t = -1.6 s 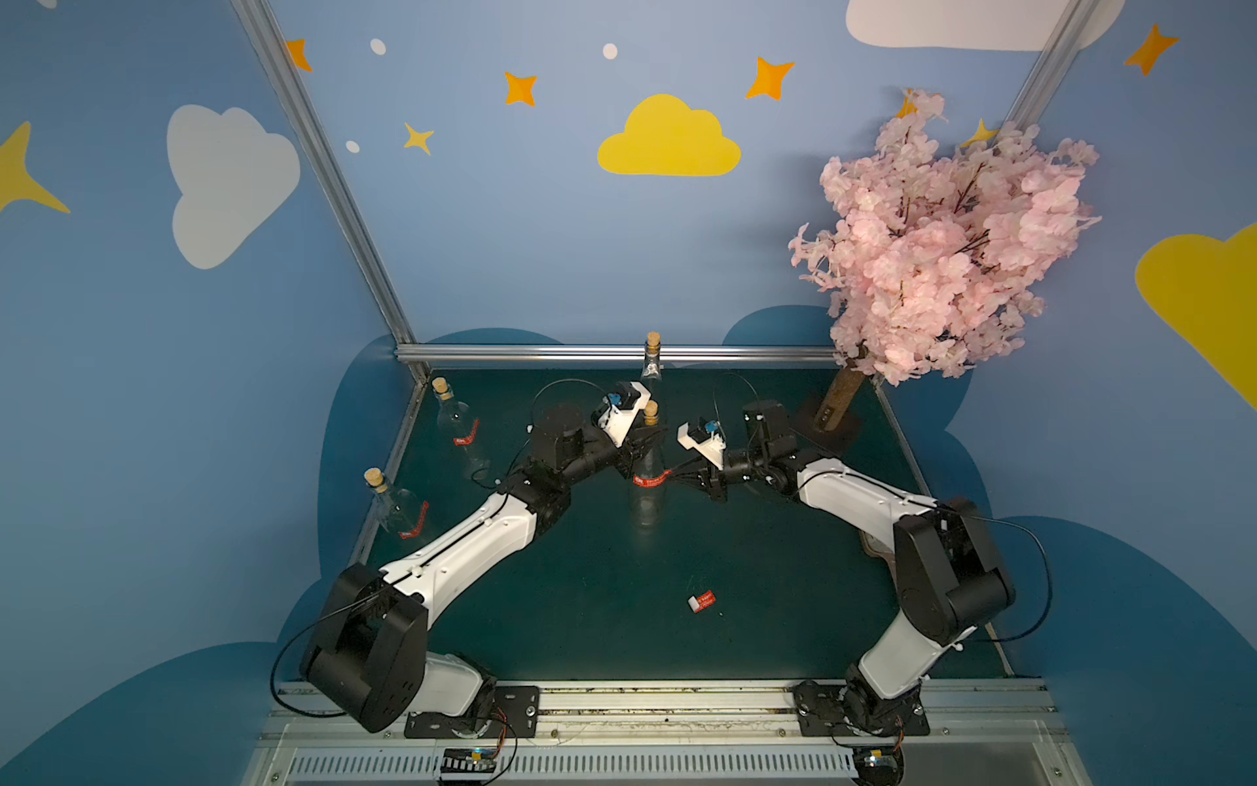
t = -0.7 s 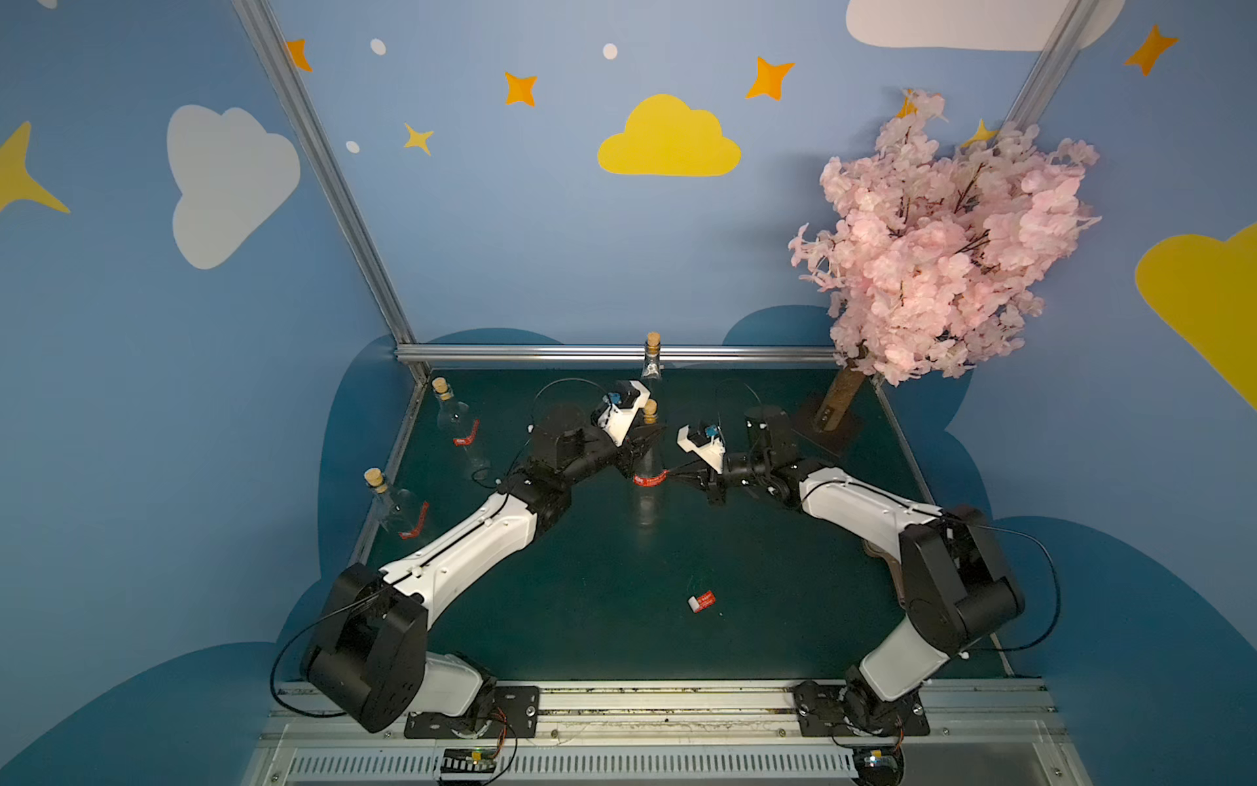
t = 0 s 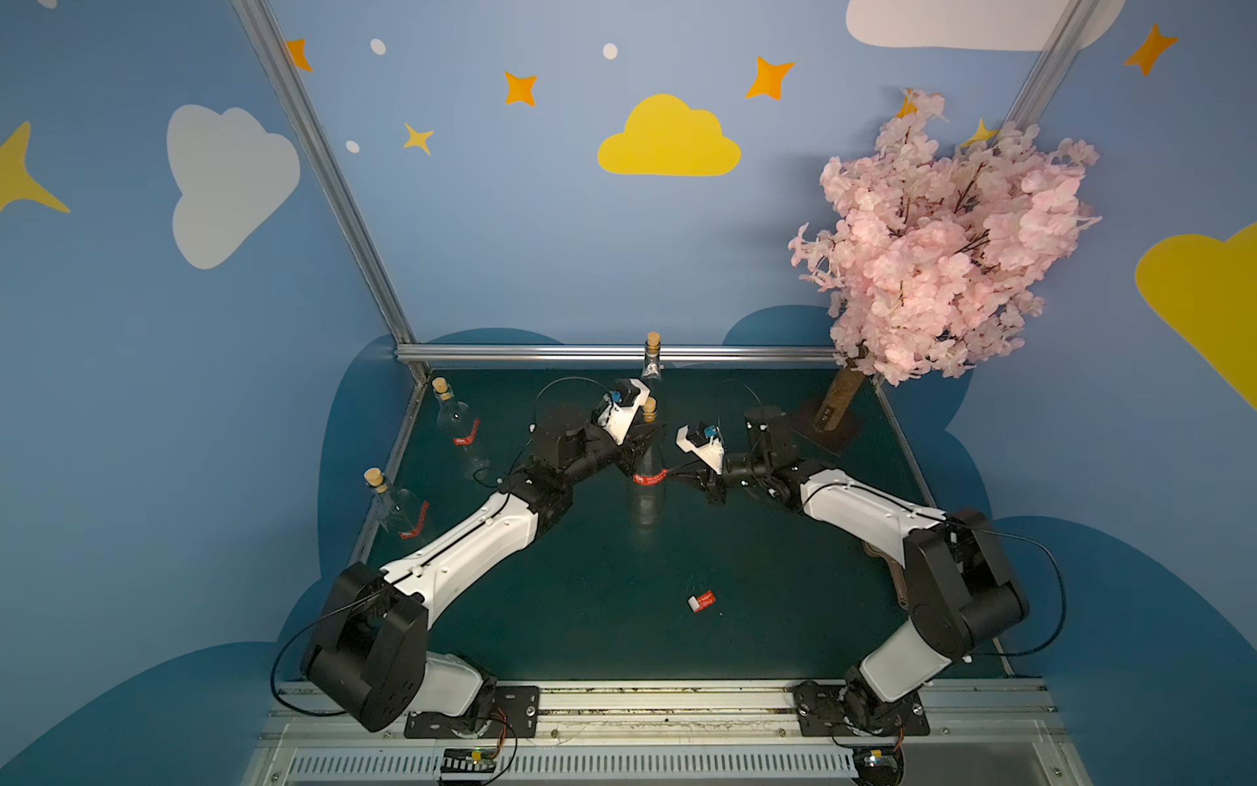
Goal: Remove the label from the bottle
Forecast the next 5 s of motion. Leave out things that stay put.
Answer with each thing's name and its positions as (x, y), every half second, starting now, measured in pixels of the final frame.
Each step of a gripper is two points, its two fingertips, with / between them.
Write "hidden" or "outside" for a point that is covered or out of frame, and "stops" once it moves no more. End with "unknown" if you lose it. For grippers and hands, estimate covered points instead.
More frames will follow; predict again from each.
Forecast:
right gripper: (666, 474)/(666, 470) (668, 476)/(668, 472) (670, 477)/(670, 474) (669, 481)/(669, 477) (666, 483)/(666, 479) (664, 486)/(664, 482) (662, 490)/(662, 486) (659, 494)/(659, 490) stops

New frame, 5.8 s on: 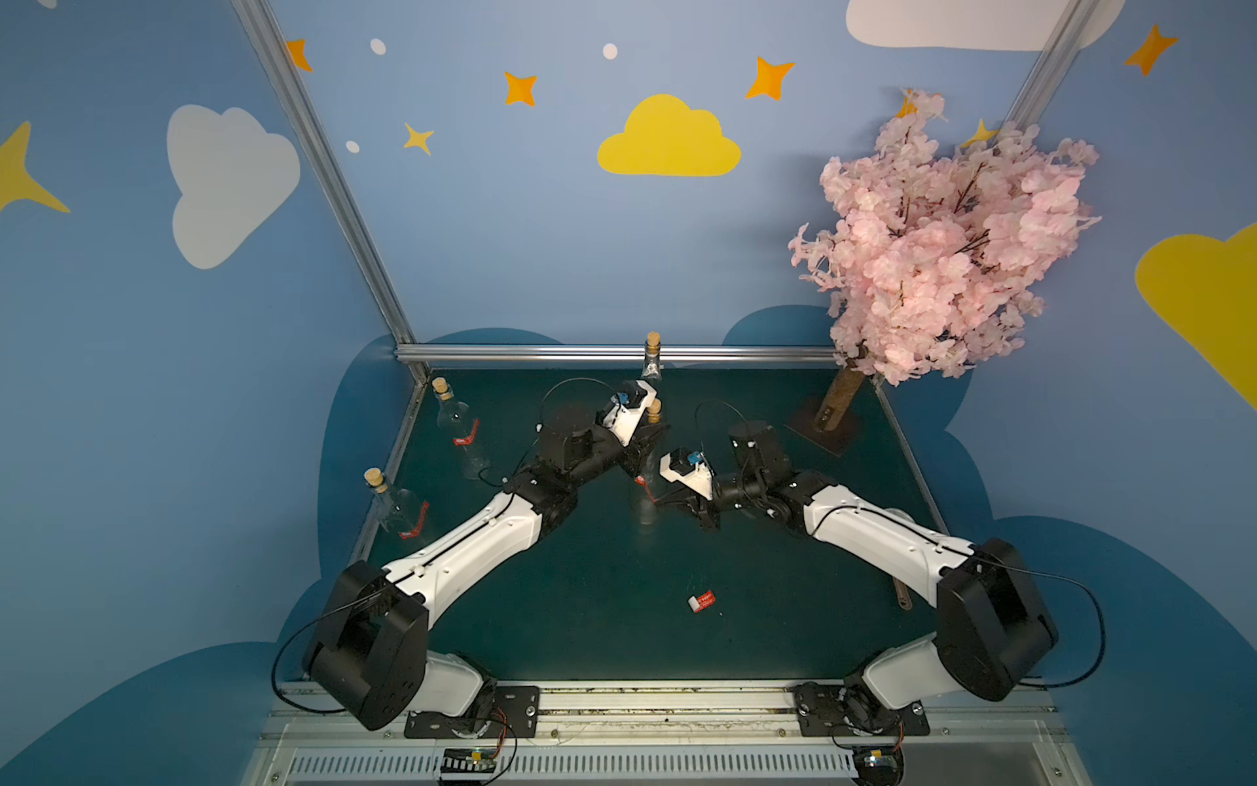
tall corked glass bottle: (650, 472) (650, 472) (650, 471) (648, 469) (641, 463) (618, 441) (612, 417) stops
red and white label: (646, 489) (646, 490) (648, 496) (653, 513) (649, 512) (655, 512) (659, 518) (664, 519) (662, 521) (670, 533) (684, 551)
left gripper: (664, 438)/(670, 426) (664, 438)/(670, 426) (663, 438)/(669, 426) (662, 436)/(667, 422) (656, 429)/(656, 416) (637, 401)/(623, 394) (627, 375)/(611, 369) (625, 367)/(609, 362) (632, 360)/(599, 358) (640, 401)/(607, 395) (657, 488)/(630, 477)
right gripper: (654, 505)/(654, 501) (654, 505)/(654, 501) (654, 505)/(654, 501) (652, 507)/(652, 503) (654, 509)/(654, 505) (663, 511)/(663, 508) (667, 516)/(667, 512) (672, 517)/(672, 513) (670, 519)/(670, 515) (678, 531)/(676, 527) (691, 549)/(689, 545)

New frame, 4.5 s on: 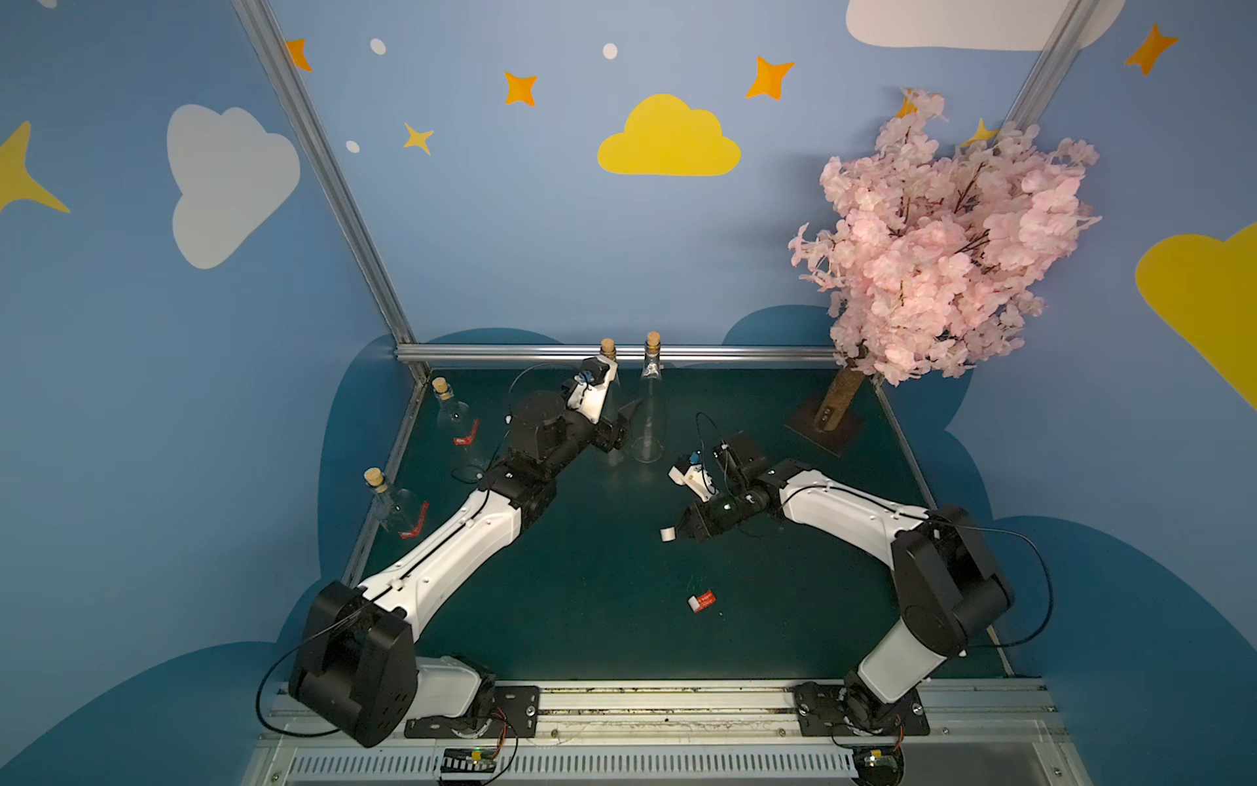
red and white label: (670, 533) (684, 551) (692, 560) (696, 559) stops
left gripper: (640, 401)/(607, 395) (657, 488)/(630, 477) (654, 511)/(628, 500) stops
right gripper: (678, 531)/(676, 527) (691, 549)/(689, 545) (700, 558)/(698, 555) (704, 560)/(700, 558) (707, 560)/(703, 558) (706, 562)/(702, 560) (703, 566)/(699, 564) (704, 566)/(699, 563) (705, 566)/(699, 562) (713, 561)/(694, 552) (718, 552)/(695, 541)

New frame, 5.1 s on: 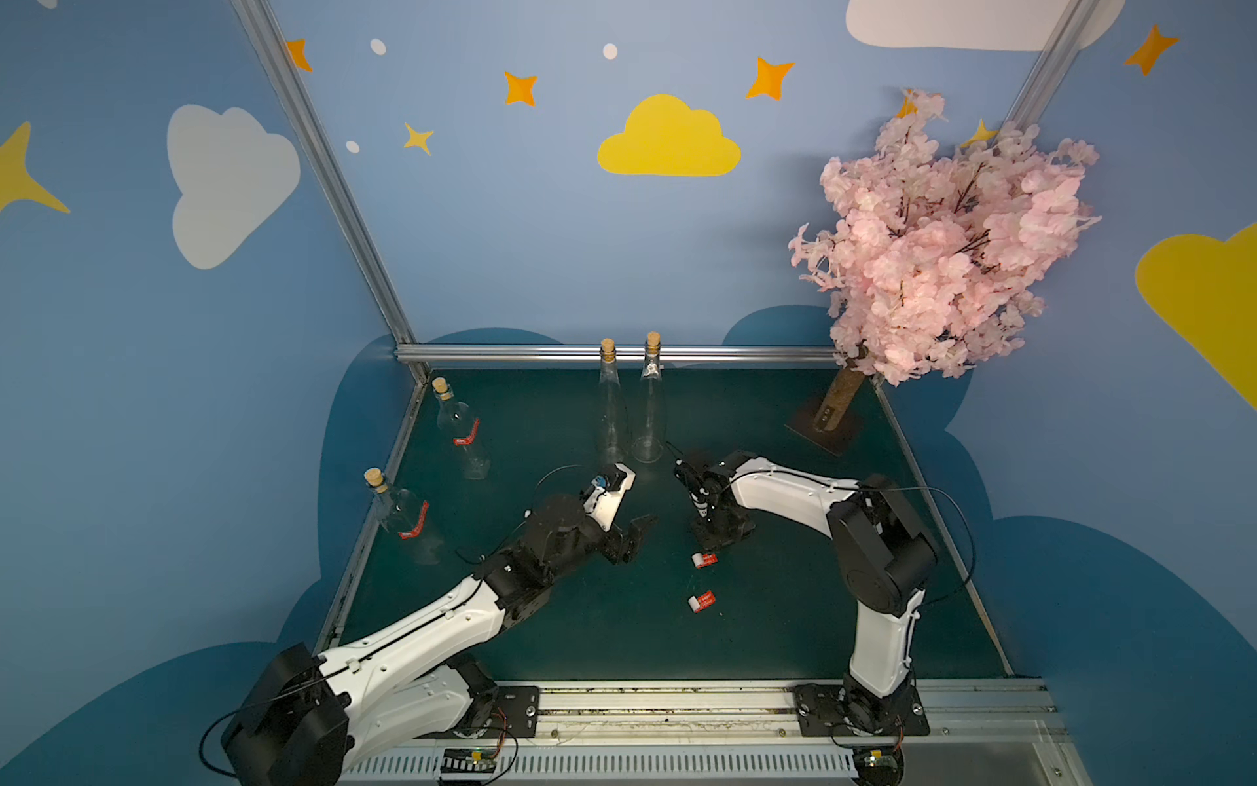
corked glass bottle with red label: (462, 432) (462, 432) (462, 432) (462, 432) (462, 432) (462, 432) (462, 432) (462, 432) (476, 433) (519, 445) (564, 474)
left gripper: (654, 515)/(626, 503) (640, 495)/(607, 487) (560, 436)/(522, 434) (500, 397)/(461, 399) (477, 385)/(438, 390) (470, 386)/(436, 392) (464, 391)/(438, 396) (460, 395)/(441, 399) (474, 397)/(454, 401) (515, 404)/(496, 407) (564, 430)/(544, 429)
right gripper: (719, 550)/(695, 538) (715, 538)/(695, 517) (632, 572)/(619, 560) (599, 562)/(587, 553) (593, 565)/(581, 556) (594, 566)/(582, 559) (594, 567)/(583, 559) (595, 568)/(583, 560) (597, 568)/(585, 559) (604, 566)/(592, 557) (616, 559)/(605, 550)

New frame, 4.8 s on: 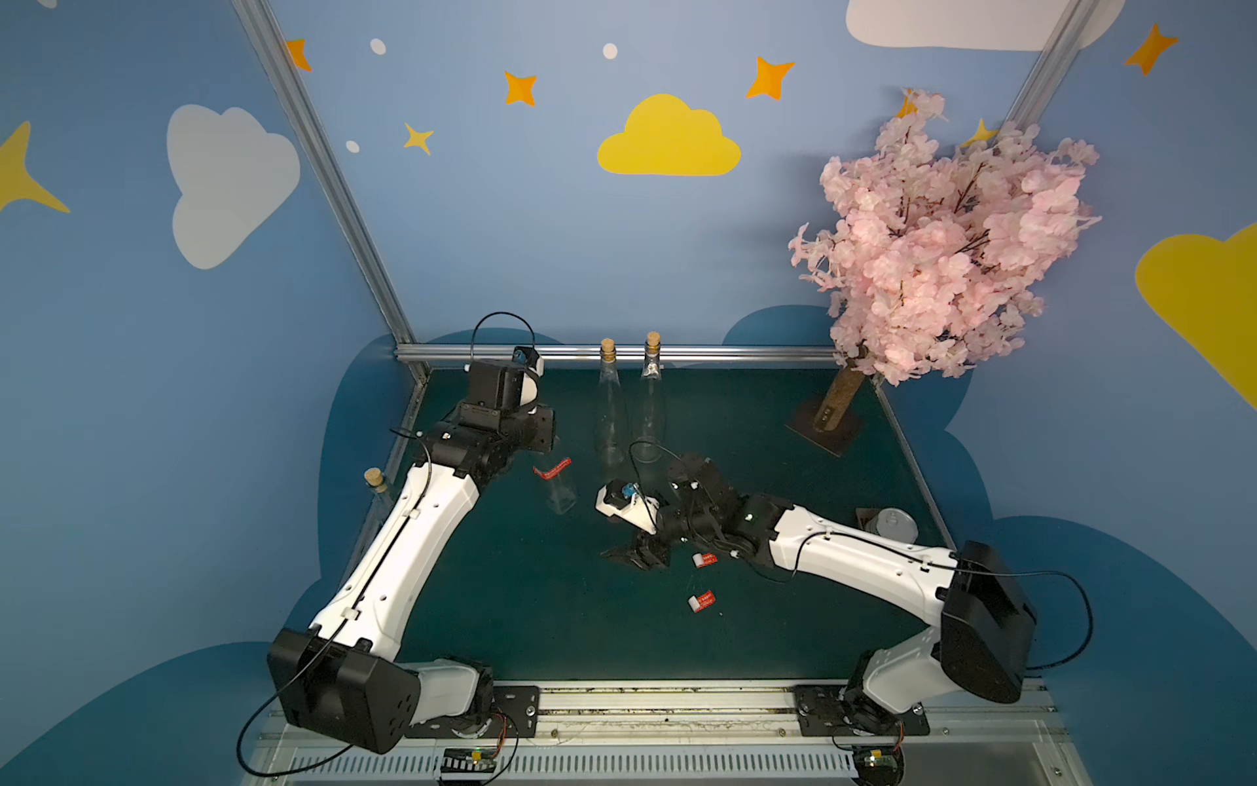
corked glass bottle with red label: (550, 464) (586, 488) (619, 497) (625, 499) (625, 499) (625, 500) (625, 501) (626, 504) (623, 501) (611, 499) (604, 502)
left gripper: (548, 421)/(528, 421) (588, 443)/(569, 441) (629, 460)/(609, 454) (633, 462)/(614, 456) (634, 463)/(615, 457) (634, 468)/(616, 461) (634, 472)/(616, 464) (641, 480)/(627, 469) (635, 478)/(621, 469) (619, 474)/(600, 469) (609, 476)/(589, 472)
right gripper: (611, 562)/(599, 554) (624, 553)/(614, 544) (636, 542)/(628, 532) (639, 539)/(629, 529) (641, 536)/(632, 526) (643, 533)/(635, 524) (645, 531)/(639, 522) (645, 529)/(639, 519) (647, 526)/(641, 517) (649, 521)/(644, 513) (640, 519)/(638, 505)

